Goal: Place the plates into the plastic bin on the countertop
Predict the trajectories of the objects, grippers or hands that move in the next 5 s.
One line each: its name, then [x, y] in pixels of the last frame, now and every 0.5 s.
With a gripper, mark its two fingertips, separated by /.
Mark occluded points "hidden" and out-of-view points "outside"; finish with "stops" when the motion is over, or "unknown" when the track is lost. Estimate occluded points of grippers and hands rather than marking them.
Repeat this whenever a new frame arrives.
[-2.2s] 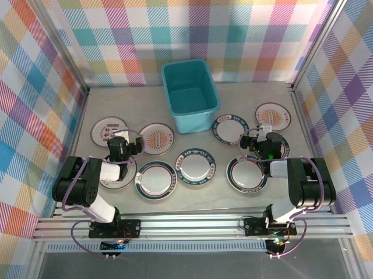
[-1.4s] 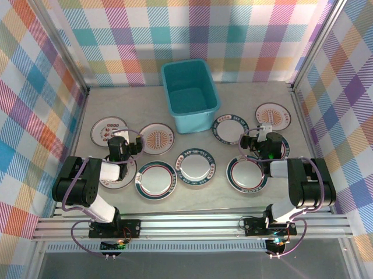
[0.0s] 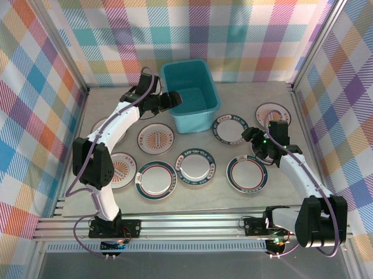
teal plastic bin: [191, 96] [191, 96] [191, 96] [193, 97] [196, 99] [196, 99] [195, 99] [194, 99] [194, 99] [194, 99] [198, 100]
plate with green lettered rim: [230, 129] [231, 129] [231, 129] [232, 129] [233, 130] [232, 129] [232, 129] [231, 128] [233, 125] [240, 118] [247, 100]
robot's left gripper: [166, 107]/[179, 101] [169, 110]/[177, 108] [170, 113]/[177, 111] [170, 111]/[174, 110] [169, 110]/[173, 110] [166, 110]/[174, 108] [165, 107]/[173, 105] [164, 106]/[172, 104] [164, 106]/[172, 104] [166, 108]/[174, 106] [175, 114]/[183, 112]
robot's right gripper: [244, 135]/[253, 146] [242, 138]/[250, 148] [240, 140]/[247, 150] [241, 135]/[248, 144] [239, 136]/[246, 144] [239, 136]/[245, 142] [240, 137]/[244, 142] [242, 137]/[243, 138] [245, 132]/[246, 133] [253, 126]/[253, 127] [261, 111]/[261, 111]

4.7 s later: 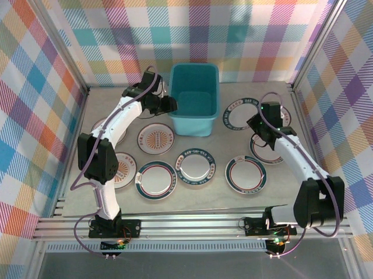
teal plastic bin: [194, 99] [201, 100] [205, 101] [205, 101] [206, 101] [206, 101] [205, 99] stops
plate with green lettered rim: [242, 114] [250, 91] [234, 77] [222, 81] [210, 85] [200, 90] [199, 92] [199, 98] [199, 102] stops
robot's left gripper: [168, 111]/[176, 109] [180, 116]/[187, 114] [185, 114]/[194, 112] [160, 92]/[171, 88] [146, 92]/[156, 87] [139, 92]/[149, 87] [137, 96]/[147, 90] [137, 102]/[147, 97] [137, 110]/[148, 105] [136, 125]/[148, 121] [134, 135]/[145, 130]
robot's right gripper: [255, 122]/[256, 122] [263, 102]/[263, 103] [247, 87]/[247, 87] [223, 88]/[224, 88] [215, 95]/[215, 96] [207, 95]/[208, 95] [205, 100]/[205, 101] [204, 103]/[204, 103] [204, 106]/[204, 108] [200, 99]/[209, 115] [199, 85]/[212, 100]

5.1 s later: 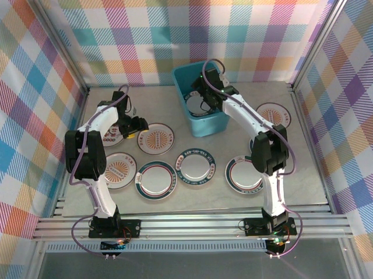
plate with orange sunburst: [156, 138] [156, 138] [156, 138] [158, 138] [160, 135] [157, 123] [155, 93] [163, 75] [169, 70] [173, 70] [192, 76]
robot's left gripper: [135, 135]/[146, 131] [136, 141]/[146, 138] [139, 143]/[147, 140] [142, 142]/[144, 141] [142, 135]/[144, 135] [141, 123]/[142, 123] [137, 93]/[137, 92] [145, 80]/[145, 80] [151, 75]/[152, 75] [152, 74]/[156, 71] [144, 65]/[152, 60]
robot's right gripper: [197, 85]/[211, 99] [195, 87]/[207, 93] [195, 90]/[205, 95] [196, 92]/[207, 97] [194, 92]/[206, 96] [192, 87]/[203, 90] [188, 83]/[198, 85] [185, 81]/[192, 83] [187, 80]/[190, 81] [188, 80]/[188, 81] [206, 87]/[206, 87]

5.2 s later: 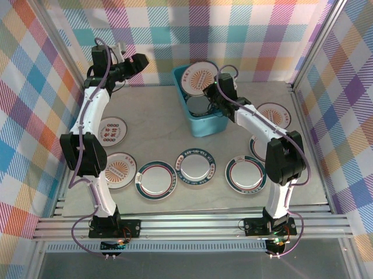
plate with orange sunburst: [200, 78] [204, 82] [201, 90] [199, 96] [199, 100] [199, 101] stops
robot's left gripper: [140, 66]/[148, 60] [137, 78]/[145, 71] [133, 80]/[142, 73] [128, 81]/[137, 74] [124, 83]/[133, 76] [123, 84]/[133, 77] [124, 86]/[133, 78] [123, 88]/[132, 81] [112, 109]/[123, 101] [96, 134]/[106, 123] [96, 144]/[104, 134]
robot's right gripper: [208, 90]/[208, 90] [210, 91]/[210, 92] [204, 98]/[205, 98] [200, 102]/[201, 102] [199, 107]/[200, 107] [198, 104]/[200, 114] [198, 100]/[204, 117] [196, 88]/[208, 104] [192, 66]/[208, 74] [183, 62]/[195, 64] [180, 75]/[190, 77]

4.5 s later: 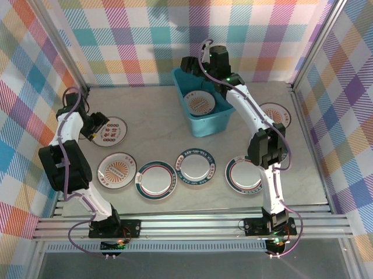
white plate with red characters: [109, 131] [109, 131] [109, 131] [109, 131] [110, 131] [112, 128] [114, 126] [125, 112] [144, 85] [161, 72] [171, 69]
robot's left gripper: [96, 134]/[106, 124] [96, 144]/[104, 134] [99, 146]/[106, 137] [100, 147]/[105, 139] [100, 146]/[103, 142] [103, 142]/[104, 140] [103, 135]/[104, 134] [113, 122]/[114, 121] [130, 93]/[130, 93] [148, 78]/[148, 78] [155, 77]/[155, 77]
robot's right gripper: [183, 62]/[194, 64] [180, 75]/[190, 77] [184, 89]/[194, 90] [184, 89]/[193, 91] [184, 89]/[193, 91] [185, 93]/[194, 94] [185, 92]/[194, 93] [185, 93]/[194, 94] [184, 86]/[192, 88] [184, 82]/[192, 84] [187, 81]/[193, 84]

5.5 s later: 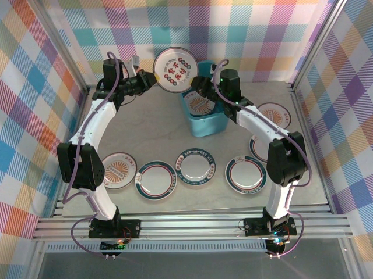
white plate with red characters: [175, 70] [181, 72] [197, 75] [205, 77] [204, 82] [202, 89] [200, 97] [199, 99] stops
robot's left gripper: [159, 79]/[159, 79] [157, 78]/[162, 74] [143, 73]/[149, 68] [140, 88]/[146, 82] [131, 90]/[137, 84] [126, 94]/[132, 87] [123, 97]/[129, 90] [123, 99]/[130, 92] [123, 99]/[129, 92] [123, 102]/[129, 95] [121, 104]/[128, 98]
robot's right gripper: [192, 81]/[193, 82] [194, 82]/[195, 82] [209, 86]/[209, 86] [216, 92]/[216, 92] [210, 96]/[211, 96] [206, 102]/[206, 102] [204, 108]/[204, 108] [201, 108]/[201, 108] [199, 106]/[201, 112] [197, 102]/[201, 115] [196, 100]/[204, 117]

